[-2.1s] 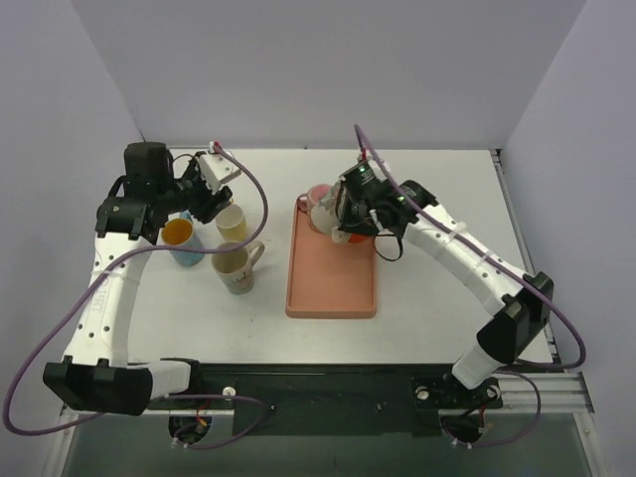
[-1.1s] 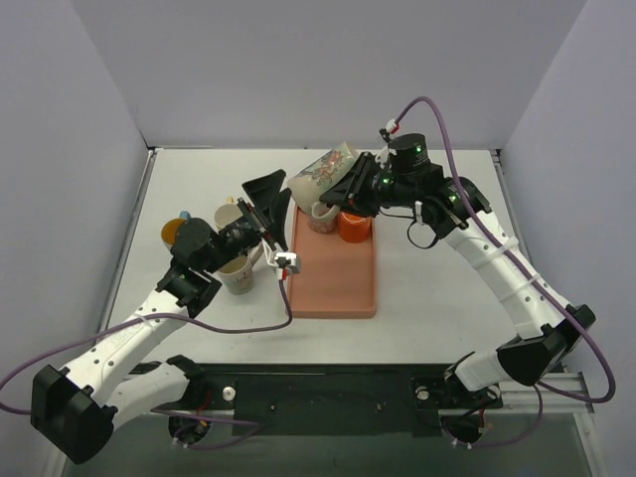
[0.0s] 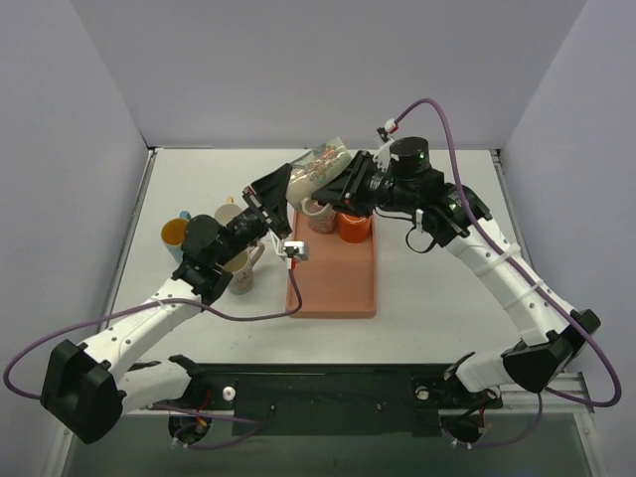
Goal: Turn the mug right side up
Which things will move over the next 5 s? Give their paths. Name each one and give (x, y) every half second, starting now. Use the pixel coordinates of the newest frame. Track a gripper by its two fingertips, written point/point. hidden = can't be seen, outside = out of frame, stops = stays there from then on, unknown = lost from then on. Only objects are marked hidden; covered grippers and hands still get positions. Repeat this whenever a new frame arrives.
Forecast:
cream floral mug: (318, 173) (299, 211) (196, 212) (155, 241) (175, 285) (175, 280) stops
orange mug with black handle: (355, 222) (355, 222) (355, 222) (355, 222) (355, 222) (355, 222) (355, 222) (354, 223) (355, 229) (357, 242) (357, 235)
robot's left gripper: (290, 168)/(292, 170) (278, 199)/(278, 204) (160, 170)/(165, 175) (128, 262)/(133, 263) (156, 290)/(160, 291) (155, 284)/(160, 284) (136, 257)/(153, 258) (152, 225)/(169, 231) (156, 222)/(174, 228) (165, 219)/(183, 226) (225, 199)/(240, 207)
robot's right gripper: (313, 198)/(315, 200) (325, 190)/(348, 206) (348, 188)/(379, 200) (348, 199)/(380, 207) (348, 208)/(380, 216) (354, 213)/(388, 219) (357, 201)/(385, 207) (364, 194)/(375, 201) (359, 218)/(367, 224) (356, 222)/(357, 223) (351, 210)/(352, 210)

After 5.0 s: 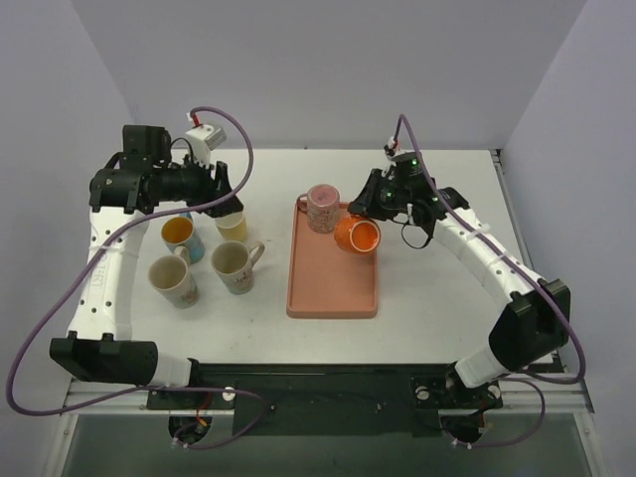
orange mug with black handle: (357, 235) (351, 221) (349, 215) (341, 212) (332, 205) (309, 182) (263, 180) (261, 196) (257, 202) stops
robot's left gripper: (228, 199)/(244, 207) (296, 195)/(301, 201) (325, 199)/(320, 210) (338, 211)/(334, 215) (341, 207)/(341, 207) (311, 177)/(314, 179) (271, 183)/(274, 185) (272, 207)/(274, 209) (261, 199)/(272, 205) (234, 155)/(249, 161) (211, 176)/(225, 179)
robot's right gripper: (350, 209)/(352, 209) (342, 195)/(343, 194) (340, 190)/(341, 189) (332, 188)/(333, 187) (349, 191)/(369, 180) (421, 201)/(457, 206) (414, 215)/(451, 222) (406, 217)/(442, 224) (385, 220)/(422, 224) (334, 183)/(371, 186) (301, 191)/(332, 187)

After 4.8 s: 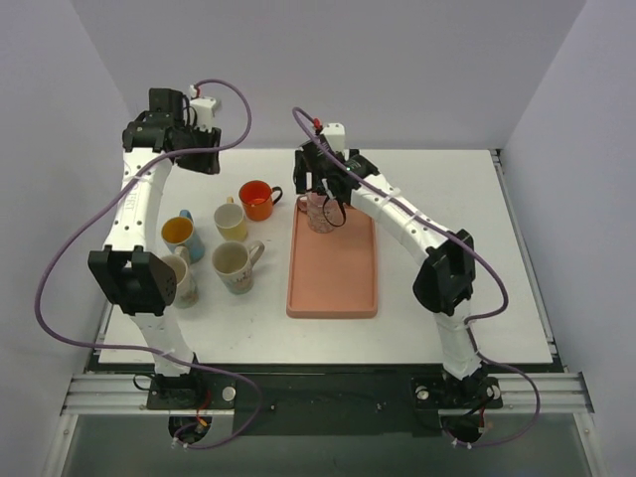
pink patterned mug: (321, 208) (321, 210) (330, 221) (332, 224) (331, 223) (342, 219) (342, 219) (342, 219) (320, 250) (317, 255) (317, 255)
robot's left gripper: (205, 166)/(220, 170) (219, 176)/(233, 179) (225, 180)/(238, 182) (228, 179)/(242, 182) (207, 181)/(221, 181) (210, 180)/(224, 180) (211, 181)/(224, 182) stops
robot's right gripper: (306, 185)/(340, 184) (303, 210)/(321, 201) (328, 225)/(334, 219) (317, 219)/(336, 206) (288, 229)/(305, 212) (307, 231)/(320, 216) (339, 170)/(358, 165) (358, 195)/(371, 196) (339, 230)/(351, 231) (332, 187)/(356, 198) (308, 228)/(329, 235)

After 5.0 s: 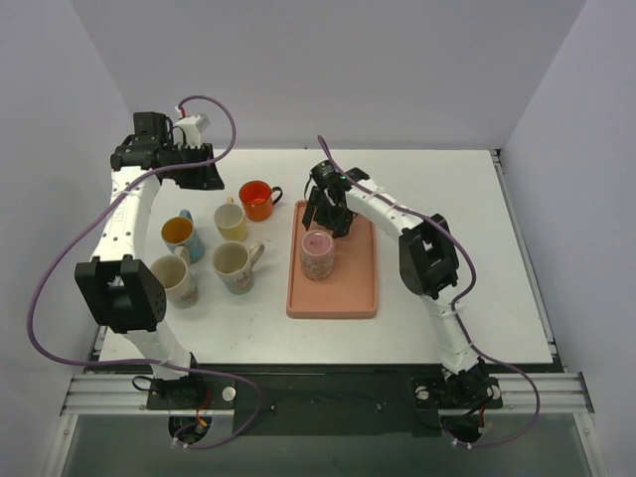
pink patterned mug: (317, 255) (322, 254) (332, 241) (342, 230) (335, 238) (329, 245) (332, 245) (334, 242) (318, 228) (233, 177) (122, 212)
robot's left gripper: (211, 185)/(224, 186) (211, 184)/(224, 185) (254, 183)/(263, 186) (286, 201)/(293, 207) (291, 208)/(288, 228) (307, 223)/(300, 246) (310, 213)/(301, 240) (321, 230)/(315, 245) (309, 235)/(308, 236) (239, 165)/(240, 165) (122, 208)/(123, 208)
robot's right gripper: (308, 229)/(328, 236) (317, 234)/(319, 235) (322, 208)/(324, 208) (329, 222)/(331, 222) (322, 229)/(324, 228) (315, 239)/(317, 238) (314, 241)/(316, 240) (314, 241)/(315, 240) (322, 238)/(340, 226) (350, 220)/(379, 208) (349, 224)/(379, 214)

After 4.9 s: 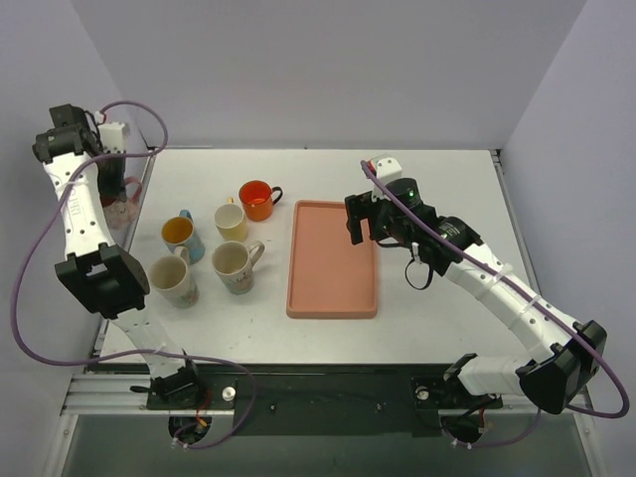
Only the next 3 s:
pink patterned mug: (118, 206) (142, 248) (140, 248) stops
robot's left gripper: (125, 198)/(125, 198) (148, 245)/(149, 245) (144, 242)/(155, 242) (121, 208)/(148, 208) (181, 180)/(215, 189) (201, 253)/(232, 254) (191, 250)/(224, 249)
robot's right gripper: (349, 224)/(379, 213) (348, 227)/(379, 216) (347, 226)/(378, 216) (350, 224)/(382, 215) (423, 218)/(458, 225) (441, 253)/(475, 263) (439, 248)/(472, 259)

